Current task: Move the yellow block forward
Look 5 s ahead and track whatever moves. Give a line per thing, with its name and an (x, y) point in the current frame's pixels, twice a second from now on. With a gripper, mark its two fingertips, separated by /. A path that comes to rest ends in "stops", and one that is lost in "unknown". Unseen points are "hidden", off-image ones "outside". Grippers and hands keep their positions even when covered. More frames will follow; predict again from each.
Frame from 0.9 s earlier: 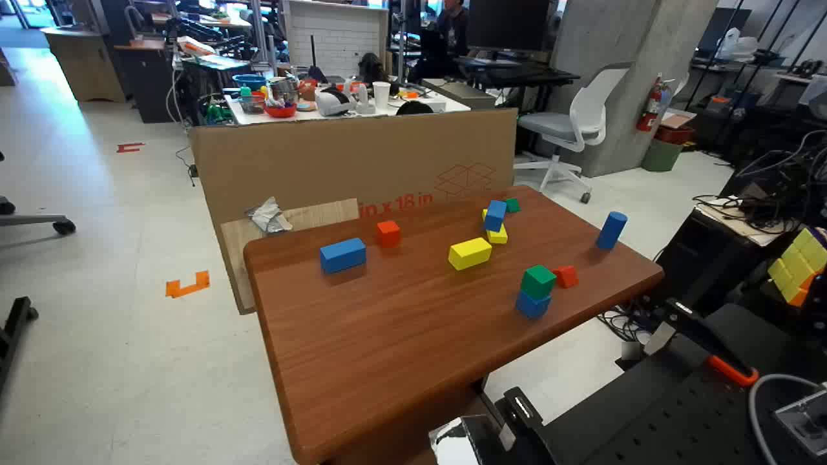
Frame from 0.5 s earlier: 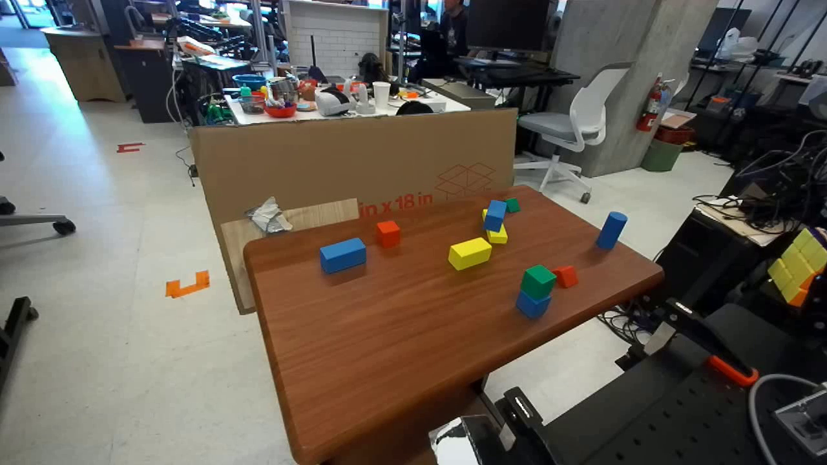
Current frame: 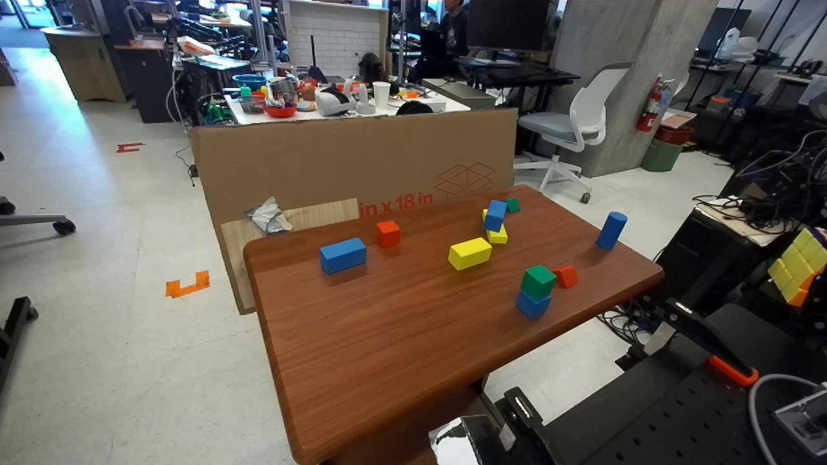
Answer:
gripper: outside outside outside (777, 93)/(716, 87) (645, 212)/(586, 224) (577, 256)/(524, 275) (547, 244)/(497, 258) (526, 256)/(479, 270) (507, 251)/(465, 268) (497, 255)/(456, 274) (491, 251)/(451, 270)

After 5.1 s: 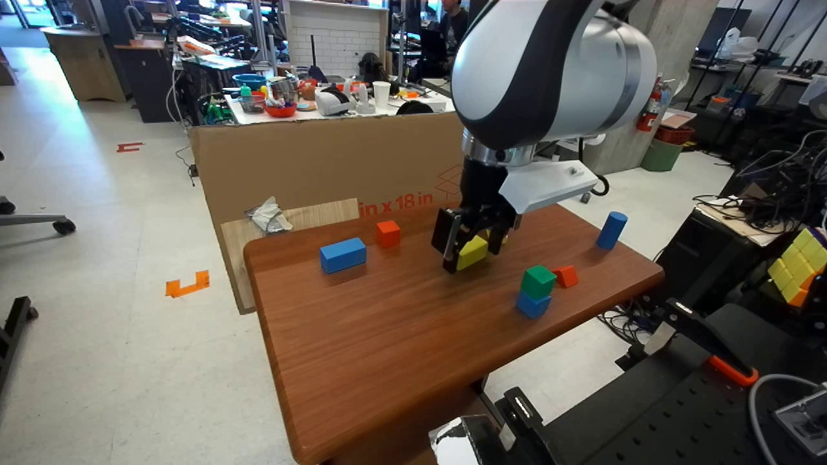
yellow rectangular block: (469, 253) (469, 252) (468, 253) (466, 255) (455, 256) (444, 258) (444, 300) (449, 323) (457, 335) stops
gripper: (490, 252)/(451, 270) (483, 245)/(446, 266) (473, 251)/(447, 266) (477, 252)/(450, 265) (464, 241)/(430, 250) (460, 254)/(420, 265) (461, 298)/(419, 316) (465, 318)/(423, 338) (476, 330)/(436, 352) (473, 330)/(431, 354) (482, 287)/(423, 311)

